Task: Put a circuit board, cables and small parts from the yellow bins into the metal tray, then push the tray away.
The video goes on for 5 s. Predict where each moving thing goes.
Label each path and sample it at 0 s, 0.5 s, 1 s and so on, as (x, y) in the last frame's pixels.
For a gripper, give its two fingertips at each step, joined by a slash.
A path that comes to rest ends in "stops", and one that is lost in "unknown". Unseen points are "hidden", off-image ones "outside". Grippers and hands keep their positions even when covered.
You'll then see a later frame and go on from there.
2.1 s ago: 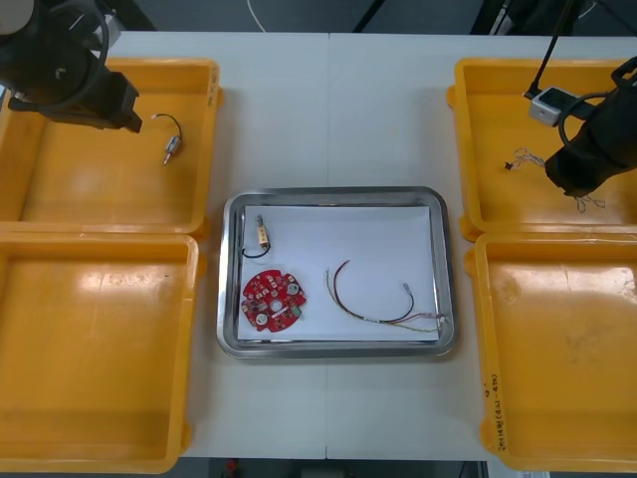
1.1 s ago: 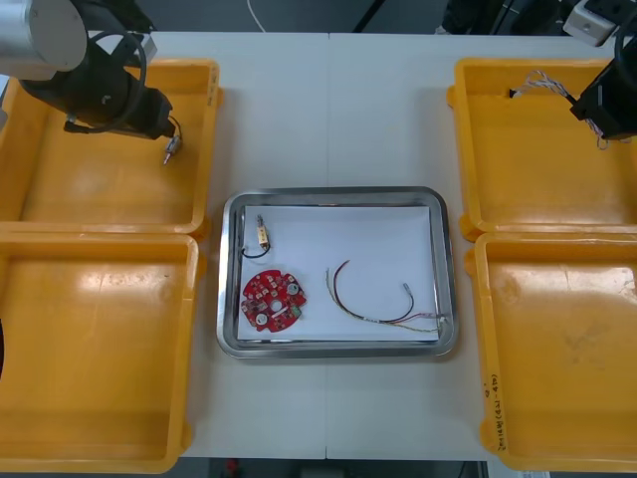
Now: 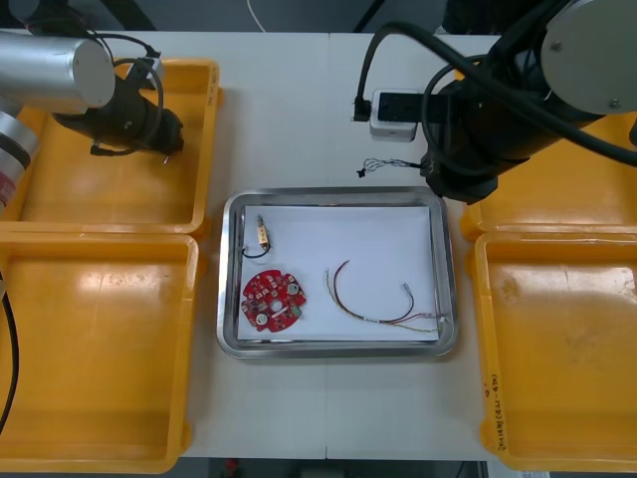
grey twisted wire bundle: (418, 167) (397, 217) (385, 233) (380, 236) (376, 233) stops
silver plug with black wire: (171, 140) (171, 140) (170, 140) (165, 139) (150, 134) (135, 130) (130, 130) (129, 132) (142, 139) (155, 141) (167, 143)
robot's left gripper: (183, 148)/(157, 144) (186, 150)/(161, 146) (179, 146)/(171, 145) (175, 150)/(167, 149) (159, 138)/(150, 137) (143, 134)/(133, 132) (134, 133)/(124, 130) (139, 138)/(128, 136) (154, 144)/(143, 142) (158, 141)/(147, 140) (161, 139)/(150, 138)
robot's right gripper: (427, 171)/(427, 170) (402, 218)/(402, 218) (385, 239)/(385, 238) (381, 238)/(381, 237) (383, 235)/(383, 235) (385, 244)/(386, 228) (388, 254)/(390, 224) (400, 242)/(403, 210) (392, 196)/(409, 165) (455, 200)/(484, 181) (541, 224)/(575, 215)

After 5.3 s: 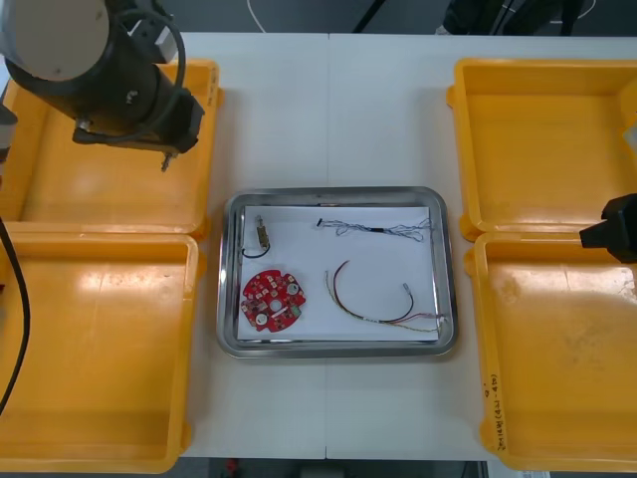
silver plug with black wire: (174, 144) hidden hidden hidden (284, 236) stops
robot's left gripper: (181, 146)/(169, 145) (250, 187)/(238, 188) (290, 217)/(279, 216) (299, 230)/(289, 228) (295, 238)/(285, 236) (303, 237)/(276, 234) (303, 236)/(271, 232) (259, 196)/(223, 197) (201, 151)/(163, 157) (129, 158)/(92, 167) (79, 188)/(40, 198)
robot's right gripper: (579, 240)/(616, 235) (632, 253)/outside (632, 260)/outside (628, 264)/outside (628, 265)/outside (627, 265)/outside (625, 265)/outside (608, 271)/outside (544, 271)/(578, 266) (471, 261)/(500, 245) (400, 286)/(422, 257)

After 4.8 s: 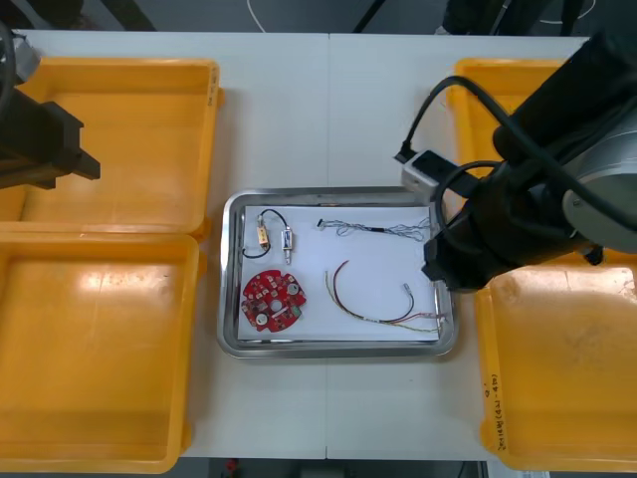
grey twisted wire bundle: (374, 229) hidden hidden hidden (374, 229) (374, 229) (374, 229) (374, 229) (373, 223) (373, 208) (374, 187)
silver plug with black wire: (284, 236) (284, 236) (284, 236) (284, 236) (284, 236) (284, 236) (284, 236) (284, 236) (282, 231) (283, 216) (285, 194)
metal tray: (336, 272) (336, 272) (336, 272) (336, 272) (336, 272) (336, 272) (336, 272) (336, 272) (335, 266) (335, 249) (337, 225)
robot's left gripper: (94, 176)/(56, 185) (71, 207)/(32, 216) (55, 230)/(16, 237) (41, 237)/(2, 244) (36, 242)/outside (35, 250)/outside stops
robot's right gripper: (426, 273)/(451, 248) (383, 308)/(401, 276) (377, 333)/(381, 296) (356, 363)/(356, 326) (352, 367)/(351, 332) (343, 363)/(342, 328) (341, 367)/(340, 333) (341, 359)/(340, 338) (339, 349)/(339, 339) (335, 338)/(335, 328) (338, 308)/(338, 299)

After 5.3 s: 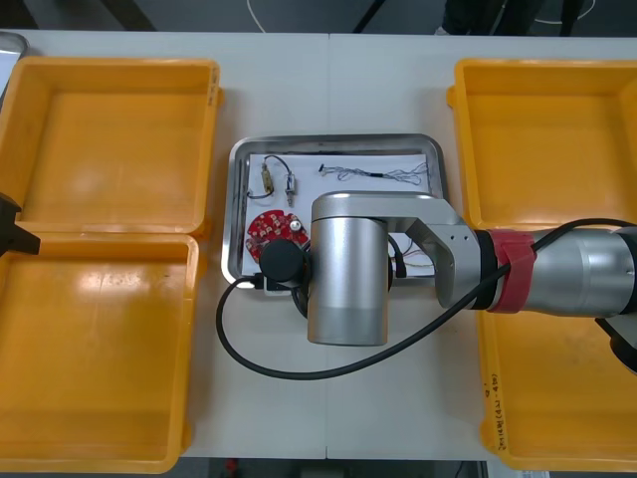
grey twisted wire bundle: (374, 174) (374, 153) (374, 139) hidden hidden hidden hidden (368, 68) stops
silver plug with black wire: (287, 180) (289, 157) (288, 137) (285, 124) (283, 109) (285, 93) (289, 82) (289, 73) (291, 72) hidden hidden
metal tray: (337, 210) (337, 185) (335, 164) (332, 149) (329, 133) (330, 116) (333, 104) (335, 97) stops
robot's right gripper: (342, 287)/(342, 278) (345, 258)/(345, 250) (339, 234)/(340, 226) (332, 219)/(332, 211) (335, 197)/(334, 190) (336, 179)/(336, 172) (335, 166)/(335, 159) (340, 157)/(340, 151) (340, 169)/(340, 140) (345, 171)/(349, 140) (356, 191)/(368, 157)

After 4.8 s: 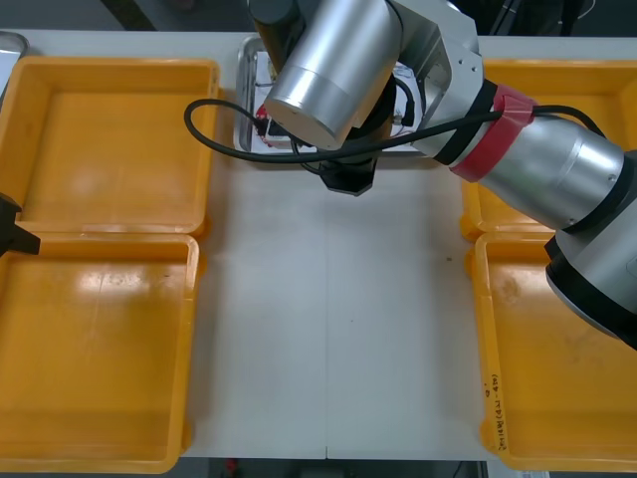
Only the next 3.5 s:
robot's right gripper: (351, 182)/(359, 149) (347, 190)/(364, 157) (416, 206)/(446, 186) (521, 208)/(555, 206) (598, 247)/(635, 251) (608, 261)/outside stops

